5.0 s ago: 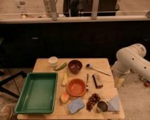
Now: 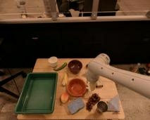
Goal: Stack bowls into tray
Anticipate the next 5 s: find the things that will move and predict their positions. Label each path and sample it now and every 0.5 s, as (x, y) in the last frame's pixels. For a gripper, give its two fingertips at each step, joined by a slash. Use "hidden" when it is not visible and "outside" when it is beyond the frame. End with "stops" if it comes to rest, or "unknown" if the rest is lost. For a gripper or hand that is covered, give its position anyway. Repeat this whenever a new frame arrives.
orange bowl: (77, 88) (76, 87) (76, 87) (76, 86) (76, 86) (75, 85) (75, 85) (75, 84) (75, 84) stops
robot's right gripper: (92, 90)/(82, 76) (89, 91)/(79, 77) (87, 92)/(77, 79) (87, 93)/(77, 81) (88, 94)/(77, 82) (88, 94)/(78, 82) (88, 94)/(79, 84) (86, 93)/(80, 86) (83, 90)/(82, 89) (82, 87)/(82, 86) (82, 87)/(77, 81)

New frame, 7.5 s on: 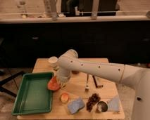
orange bowl: (55, 83) (59, 79) (63, 73) (64, 68) (68, 67) (74, 65) (75, 64) (74, 63) (73, 63) (74, 62) (75, 63)
robot's right gripper: (60, 86)/(59, 85) (65, 81)/(64, 81) (70, 76)/(69, 75) (71, 70)/(70, 70) (75, 69)/(74, 68) (80, 68)/(80, 67) (81, 67)/(80, 67) (79, 66)/(78, 66) (78, 66)/(77, 65) (78, 66)/(78, 65) (80, 66)/(79, 65)

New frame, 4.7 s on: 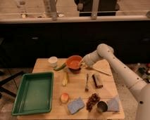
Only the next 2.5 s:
orange bowl: (75, 62) (75, 63) (76, 63) (76, 64) (76, 65) (75, 66)
robot's right gripper: (79, 66)/(79, 65) (80, 66)/(80, 65) (80, 67)/(79, 66) (82, 71)/(77, 63) (83, 73)/(77, 61) (83, 73)/(76, 61)

